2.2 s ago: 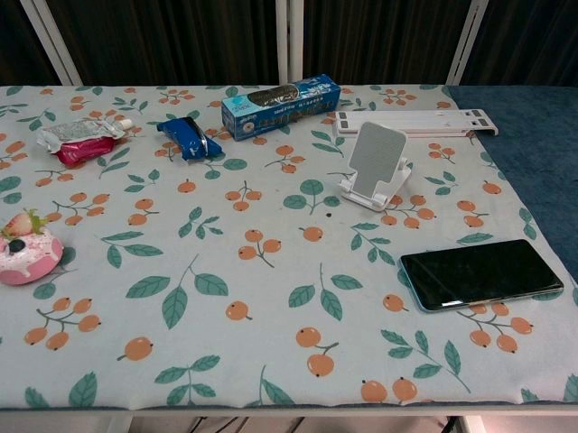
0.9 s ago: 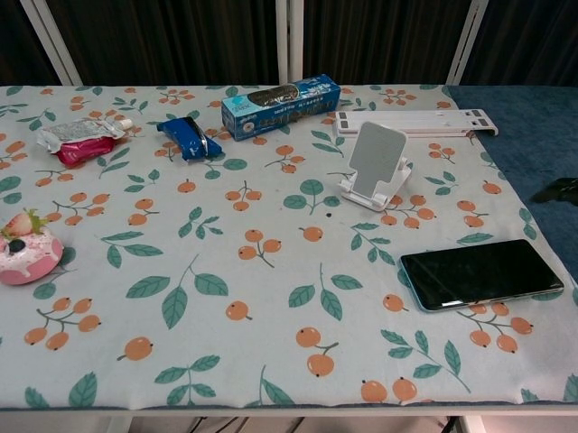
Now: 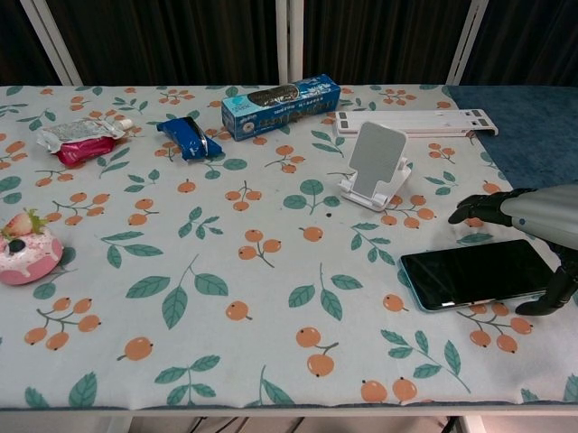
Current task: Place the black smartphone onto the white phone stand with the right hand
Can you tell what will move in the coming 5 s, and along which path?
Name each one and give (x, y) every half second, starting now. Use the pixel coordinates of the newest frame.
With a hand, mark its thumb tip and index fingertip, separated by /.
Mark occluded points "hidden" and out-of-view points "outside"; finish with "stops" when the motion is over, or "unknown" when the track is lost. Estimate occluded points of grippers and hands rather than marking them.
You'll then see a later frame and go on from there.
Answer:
black smartphone: (481, 275) (481, 275) (482, 275) (483, 272) (488, 253) (500, 202) (505, 76) (453, 55) (406, 81) (398, 100) (392, 115)
right robot hand: (517, 310)/(450, 221) (514, 308)/(457, 235) (512, 305)/(464, 243) (511, 301)/(467, 243) (515, 282)/(472, 223) (529, 231)/(486, 168) (551, 95)/(499, 35) (500, 46)/(438, 19) (453, 63)/(383, 50) (442, 86)/(374, 71) (433, 102)/(369, 88)

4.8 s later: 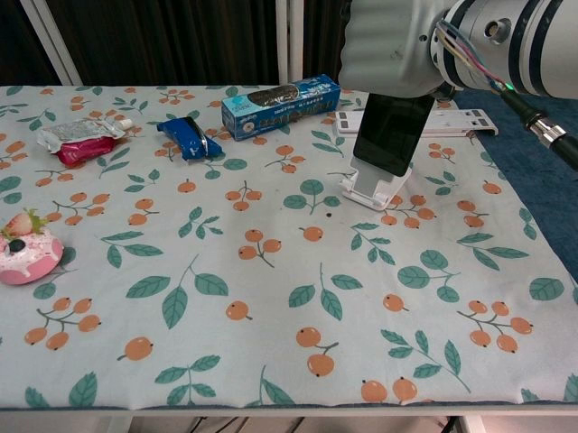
black smartphone: (396, 109) (387, 124) (382, 131) (380, 132) (379, 134) (377, 131) (380, 134) (386, 135) (394, 130) stops
right robot hand: (437, 95)/(372, 81) (428, 112)/(365, 97) (422, 119)/(359, 103) (419, 121)/(356, 106) (419, 124)/(356, 108) (417, 121)/(354, 105) (420, 124)/(356, 108) (427, 126)/(357, 108) (438, 124)/(335, 100) (446, 95)/(330, 56) (451, 58)/(330, 0)

